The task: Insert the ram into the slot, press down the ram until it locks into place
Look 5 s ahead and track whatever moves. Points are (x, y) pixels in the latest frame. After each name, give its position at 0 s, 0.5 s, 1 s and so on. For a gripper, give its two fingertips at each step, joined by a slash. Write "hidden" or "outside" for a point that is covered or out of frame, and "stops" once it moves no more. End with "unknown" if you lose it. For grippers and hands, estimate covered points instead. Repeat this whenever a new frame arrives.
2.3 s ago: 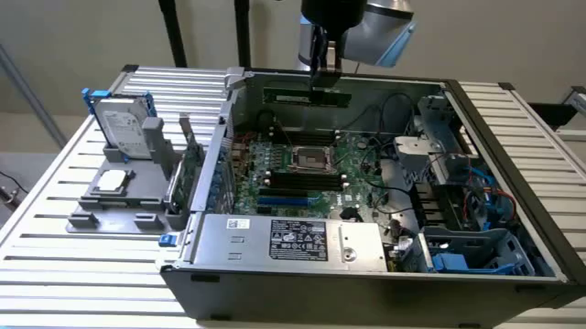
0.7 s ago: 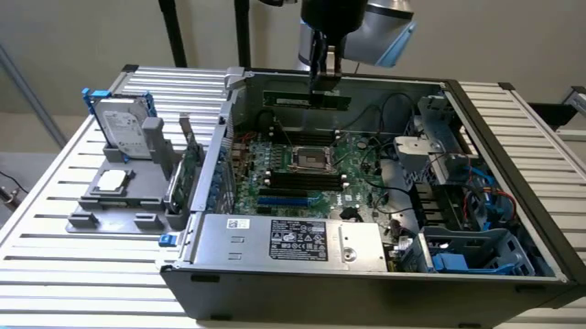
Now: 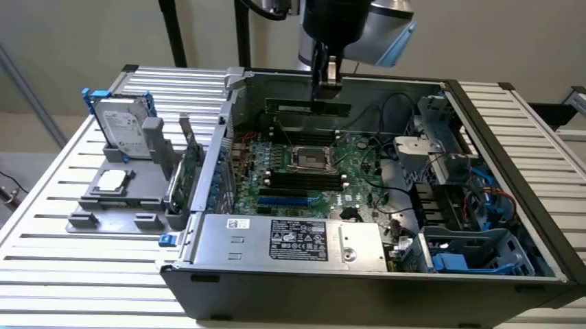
green RAM stick: (308, 108) (311, 113) (312, 118) (312, 123) (312, 128) (311, 132) (311, 137) (311, 141) (311, 145) (311, 150) (311, 154)
gripper: (319, 101)/(319, 103) (321, 106)/(321, 107) (322, 111)/(323, 112) (323, 115)/(323, 117) (323, 119)/(323, 121) (323, 124)/(323, 125) (322, 128)/(322, 129) (321, 133)/(321, 135) (320, 138)/(321, 139) (320, 142)/(320, 144) (319, 147)/(319, 148)

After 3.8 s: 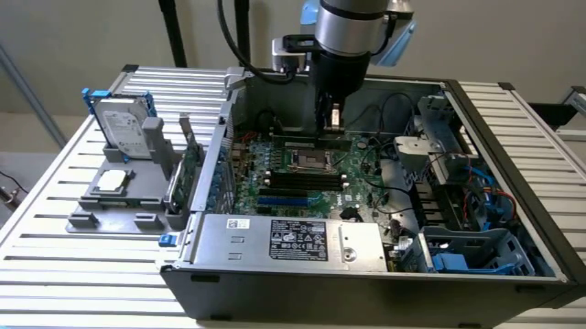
green RAM stick: (311, 143) (311, 148) (311, 152) (311, 156) (310, 161) (309, 164) (309, 168) (308, 171) (308, 172) stops
gripper: (321, 136)/(321, 137) (320, 141)/(320, 142) (319, 145)/(319, 146) (318, 149)/(318, 150) (318, 153)/(318, 155) (317, 157)/(317, 158) (316, 160)/(316, 161) (315, 163)/(315, 165) stops

